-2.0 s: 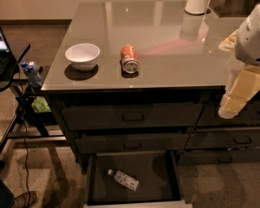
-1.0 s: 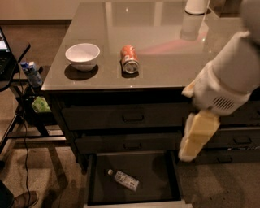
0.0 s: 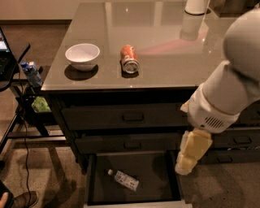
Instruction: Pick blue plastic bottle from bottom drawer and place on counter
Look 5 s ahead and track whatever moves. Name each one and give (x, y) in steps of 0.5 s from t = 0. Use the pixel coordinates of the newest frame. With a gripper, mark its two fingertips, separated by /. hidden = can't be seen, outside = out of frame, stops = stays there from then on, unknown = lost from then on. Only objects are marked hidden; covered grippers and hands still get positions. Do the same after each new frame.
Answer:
robot gripper: (182, 171)/(182, 108) (174, 178)/(179, 120) (167, 185)/(175, 132) (159, 188)/(168, 138) (151, 192)/(160, 144) (146, 195)/(157, 150) (147, 199)/(159, 154) (147, 202)/(159, 160) (147, 205)/(158, 163) (141, 205)/(153, 166) (136, 205)/(149, 167)

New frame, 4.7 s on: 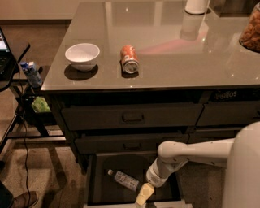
robot gripper: (139, 206)/(152, 167) (134, 205)/(148, 168) (130, 204)/(145, 169) (129, 202)/(144, 168) (128, 200)/(143, 168) (126, 198)/(141, 168) (121, 196)/(136, 169) (119, 195)/(133, 170) (119, 194)/(131, 171) (121, 191)/(130, 175) (123, 189)/(129, 179)

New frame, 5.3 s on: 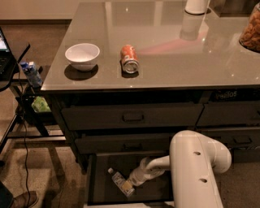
clear plastic water bottle: (122, 183) (119, 187) (119, 187) (119, 188) (119, 188) (119, 189) (119, 189) (119, 189) (119, 188) (120, 187) (120, 184)
robot gripper: (124, 188)/(128, 180) (123, 187)/(126, 182) (123, 187)/(126, 182) (121, 190)/(128, 179) (120, 193)/(130, 177) (117, 196)/(130, 175) (113, 197)/(126, 177) (112, 200)/(125, 180) (113, 199)/(125, 181) (117, 196)/(125, 183) (119, 194)/(127, 185)

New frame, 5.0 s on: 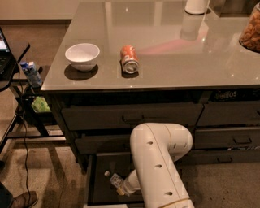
clear plastic water bottle: (120, 184) (121, 183) (122, 181) (122, 180) (124, 175) (130, 172) (134, 173) (143, 173) (149, 174) (155, 175) (159, 174)
robot gripper: (119, 194)/(127, 185) (120, 193)/(128, 185) (121, 193)/(129, 185) (121, 193)/(130, 185) (125, 189)/(133, 181) (130, 187)/(139, 178) (133, 188)/(143, 179) (142, 189)/(152, 180) (148, 189)/(158, 181) (153, 190)/(165, 182) (156, 189)/(169, 182)

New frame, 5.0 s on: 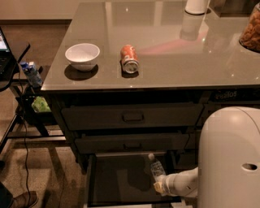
clear plastic water bottle: (159, 174) (161, 173) (167, 169) (173, 165) (175, 162) (181, 154) (191, 145) (193, 144) (202, 141) (214, 134) (221, 129)
robot gripper: (156, 189)/(169, 182) (158, 188)/(171, 181) (163, 185)/(176, 178) (169, 180)/(183, 173) (170, 178)/(185, 170) (176, 169)/(191, 162) (185, 161)/(202, 154) (188, 160)/(205, 153) (196, 157)/(215, 150) (206, 151)/(228, 144) (211, 146)/(235, 140)

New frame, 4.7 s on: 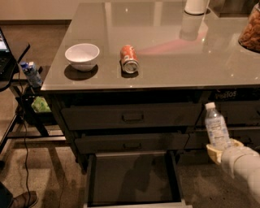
clear plastic water bottle: (218, 132) (222, 128) (223, 121) (221, 108) (218, 101) (213, 92) (204, 74) (204, 72) (201, 65) (198, 57) (194, 50)
robot gripper: (209, 148)/(232, 142) (213, 145)/(237, 138) (214, 139)/(238, 131) (211, 127)/(236, 118) (209, 120)/(234, 110) (204, 111)/(229, 100) (197, 95)/(221, 82) (196, 92)/(220, 80) (193, 86)/(217, 73) (191, 78)/(213, 66) (189, 71)/(210, 58)

